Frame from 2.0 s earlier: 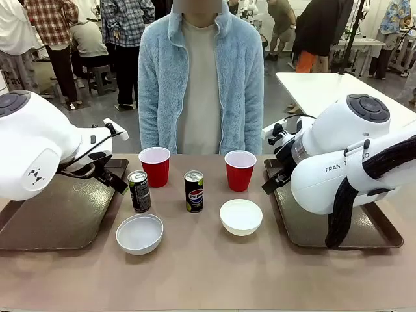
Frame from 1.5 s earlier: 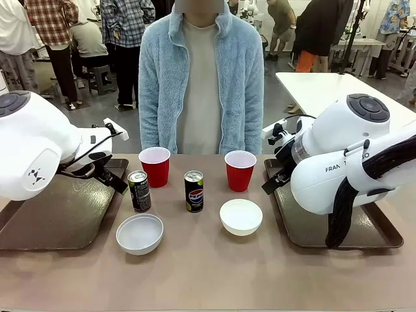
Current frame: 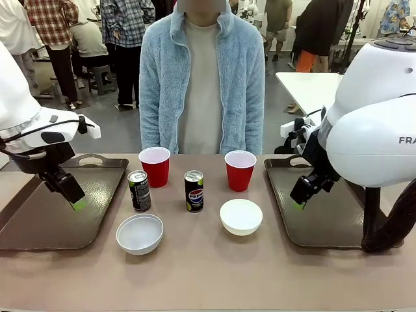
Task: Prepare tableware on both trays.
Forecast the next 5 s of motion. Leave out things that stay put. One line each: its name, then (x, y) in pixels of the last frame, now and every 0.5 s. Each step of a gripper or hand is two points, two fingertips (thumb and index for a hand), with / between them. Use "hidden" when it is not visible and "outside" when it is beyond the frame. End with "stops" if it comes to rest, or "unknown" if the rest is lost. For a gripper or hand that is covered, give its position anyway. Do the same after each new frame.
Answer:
red plastic cup: (155, 167) (155, 167) (155, 167) (155, 167) (156, 167) (156, 167) (157, 164) (190, 105) (177, 101) (90, 143) (56, 165)
hand on the left: outside outside outside outside outside outside (169, 164)/(146, 171) (198, 111)/(200, 123) (190, 106)/(187, 122) (106, 147)/(87, 151) (75, 158)/(51, 149)
robot's left gripper: (80, 208)/(58, 190) (74, 194)/(54, 185) (6, 176)/outside outside (8, 166)/outside (4, 167)/outside stops
robot's right gripper: (325, 190)/(299, 206) (324, 184)/(300, 187) (385, 182)/(372, 164) (398, 198)/(385, 175) (404, 196)/(391, 172) (403, 197)/(389, 173) (398, 186)/(378, 166) (344, 174)/(309, 165) (301, 196)/(264, 192) (300, 197)/(263, 194) (285, 217)/(251, 215)

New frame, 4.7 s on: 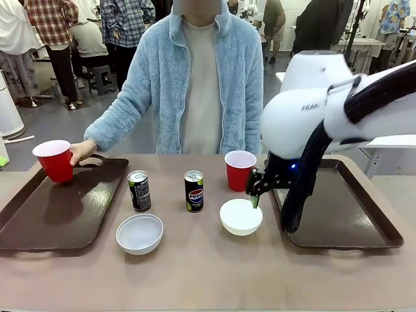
red plastic cup: (240, 170) (240, 170) (240, 170) (240, 170) (240, 170) (240, 170) (240, 170) (291, 155) (325, 168) (332, 172) (332, 172)
white bowl: (241, 217) (241, 217) (241, 217) (241, 217) (240, 219) (247, 192) (313, 181) (334, 192) (368, 220) (350, 209) (334, 205)
hand on the left: (72, 163)/(47, 162) (75, 156)/(52, 145) outside outside outside outside outside outside outside outside outside
hand on the right: outside outside outside outside (233, 151)/(243, 156) (231, 156)/(256, 165) (227, 166)/(252, 172) (275, 152)/(306, 155) (307, 169)/(338, 169) (286, 160)/(308, 161) outside
robot's right gripper: (291, 208)/(255, 206) (282, 218)/(249, 216) (265, 221)/(255, 220) (261, 221)/(256, 220) (260, 219)/(259, 219) (268, 192)/(267, 192) (340, 180)/(338, 180) (360, 184)/(358, 184) (402, 221)/(400, 221) (379, 208)/(377, 208) (345, 211)/(343, 211)

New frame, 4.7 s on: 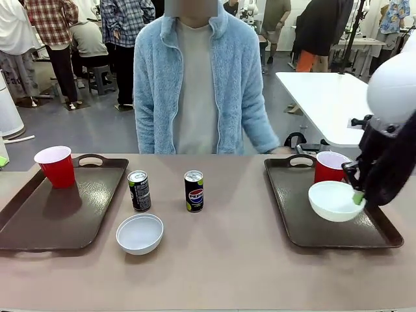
black Pepsi can: (140, 191) (140, 191) (140, 191) (140, 191) (140, 191) (140, 191) (140, 191) (140, 191) (168, 140) (191, 101) (140, 129)
white bowl: (337, 201) (333, 208) (329, 215) (326, 222) stops
hand on the left: outside outside outside outside outside outside (148, 152)/(133, 162) (152, 183)/(132, 190) (172, 130)/(174, 147) (189, 93)/(203, 106) (141, 124)/(140, 133)
robot's left gripper: (4, 167)/outside (4, 167)/outside (4, 167)/outside (4, 167)/outside (4, 167)/outside (4, 167)/outside (7, 156)/outside (54, 156)/(21, 159) (61, 181)/(31, 173) (5, 196)/outside (30, 193)/(4, 185)
robot's right gripper: (360, 203)/(358, 203) (342, 216)/(341, 216) (359, 209)/(330, 207) (367, 198)/(336, 195) (376, 188)/(338, 185) (373, 191)/(336, 188) (380, 192)/(343, 184) outside/(399, 180) outside outside outside

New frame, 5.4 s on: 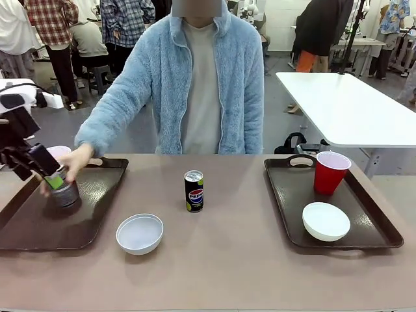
black Pepsi can: (61, 186) (53, 194) (48, 199) stops
black Pepsi can: (194, 191) (194, 191) (194, 191) (194, 191) (194, 191) (194, 191) (194, 191) (194, 191) (213, 180) (255, 172) (297, 176)
light grey bowl: (140, 234) (140, 234) (140, 234) (140, 234) (140, 234) (140, 240) (135, 218) (110, 207) (81, 202) (66, 201) (70, 205)
hand on the left: (69, 181)/(44, 189) (104, 153)/(92, 160) (125, 136)/(121, 143) outside outside outside outside outside outside outside outside
hand on the right: outside outside outside outside outside outside (238, 131)/(237, 138) (202, 162)/(214, 176) (205, 173)/(219, 180) (243, 176)/(258, 176) (282, 180)/(307, 181)
robot's left gripper: (58, 186)/(31, 179) (90, 191)/(60, 183) (119, 204)/(86, 199) (132, 232)/(110, 228) (131, 239)/(117, 236) (126, 239)/(122, 238) (121, 219)/(120, 219) (96, 202)/(95, 202) (58, 204)/(56, 204) (46, 197)/(45, 197) (54, 206)/(53, 205)

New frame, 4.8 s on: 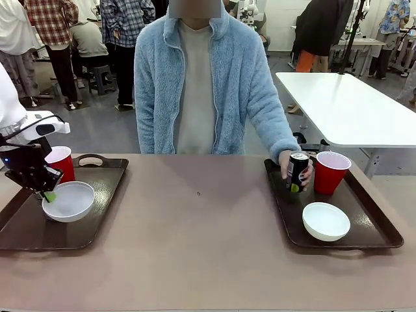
black Pepsi can: (48, 199) (48, 199) (42, 203) (32, 214) (18, 214) (14, 213) stops
black Pepsi can: (297, 172) (296, 181) stops
light grey bowl: (68, 201) (72, 211) (71, 218) (72, 220) (71, 221) (70, 226) stops
hand on the right: (284, 177)/(305, 175) (280, 186)/(311, 189) (248, 137)/(250, 143) outside outside outside outside outside outside outside outside
robot's left gripper: (51, 200)/(50, 200) (55, 208)/(53, 208) (54, 217)/(52, 217) (54, 218)/(52, 218) (57, 218)/(50, 217) (61, 218)/(45, 216) (65, 211)/(35, 207) (60, 195)/(27, 191) (61, 197)/(28, 194) stops

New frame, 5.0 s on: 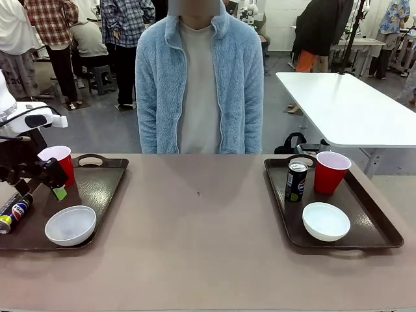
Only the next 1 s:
robot's left gripper: (61, 198)/(28, 194) (62, 195)/(29, 192) (35, 125)/(18, 150)

